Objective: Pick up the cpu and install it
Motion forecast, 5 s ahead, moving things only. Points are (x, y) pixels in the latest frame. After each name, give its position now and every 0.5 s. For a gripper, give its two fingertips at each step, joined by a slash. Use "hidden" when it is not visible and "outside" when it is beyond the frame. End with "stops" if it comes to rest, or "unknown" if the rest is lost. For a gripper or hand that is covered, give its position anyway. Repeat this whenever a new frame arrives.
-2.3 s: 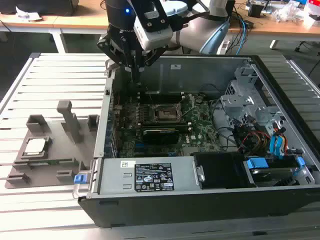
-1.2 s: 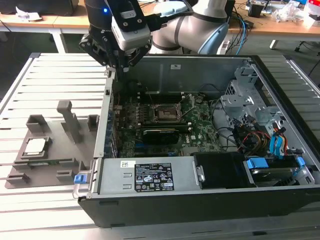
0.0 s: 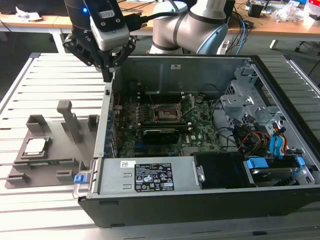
gripper: (110, 90)/(110, 90) (103, 90)/(103, 90) (99, 90)/(99, 90) (94, 91)/(94, 91) (90, 91)/(90, 91) (89, 91)/(89, 91) (86, 91)/(85, 91) (83, 91)/(83, 91) (81, 91)/(81, 91) (79, 91)/(78, 91) (76, 91)/(76, 91)

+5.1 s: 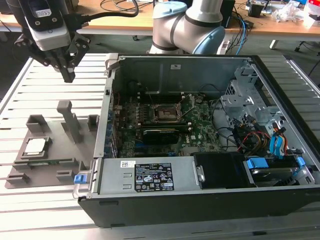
gripper: (76, 91)/(75, 91) (71, 92)/(71, 92) (69, 92)/(69, 92) (67, 92)/(67, 92) (64, 92)/(63, 92) (59, 92)/(59, 92) (53, 92)/(53, 92) (49, 92)/(49, 92) (44, 93)/(44, 93) (39, 93)/(39, 93) (32, 93)/(32, 93)

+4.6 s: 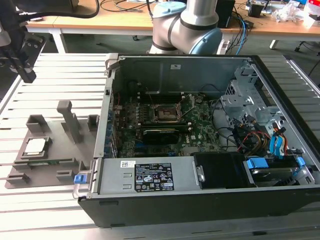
gripper: (38, 93)/(38, 93) (31, 93)/(30, 93) (25, 93)/(24, 93) (16, 94)/(16, 94) (9, 94)/(9, 94) (8, 94)/(8, 94) (8, 94)/(8, 94) (8, 94)/(8, 94) (15, 94)/outside (22, 92)/outside (22, 92)/outside

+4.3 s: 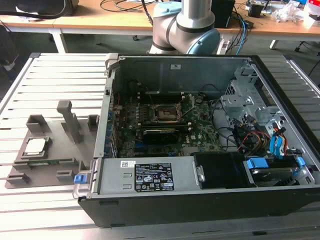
gripper: (20, 93)/outside (22, 92)/outside (23, 93)/outside (23, 93)/outside (24, 94)/outside (25, 95)/outside (25, 96)/outside (26, 97)/outside (27, 98)/outside (27, 99)/outside (28, 101)/outside

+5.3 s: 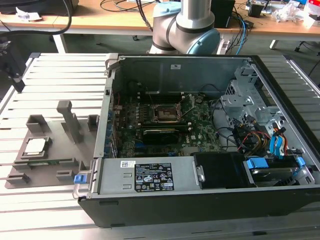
gripper: (29, 101)/outside (29, 102)/outside (30, 103)/outside (30, 103)/outside (30, 104)/outside (31, 105)/(1, 107) (32, 107)/(2, 109) (33, 108)/(3, 110) (33, 108)/(4, 110) (34, 109)/(5, 111) (35, 111)/(6, 112)

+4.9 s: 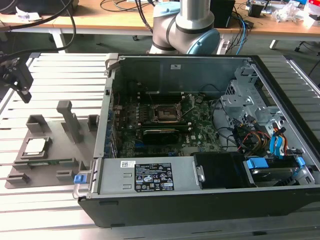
gripper: (35, 111)/(5, 112) (35, 111)/(6, 113) (36, 112)/(7, 114) (36, 113)/(7, 115) (37, 114)/(8, 115) (37, 115)/(9, 116) (38, 115)/(9, 117) (39, 116)/(10, 118) (39, 118)/(11, 119) (40, 119)/(11, 121) (40, 120)/(12, 123)

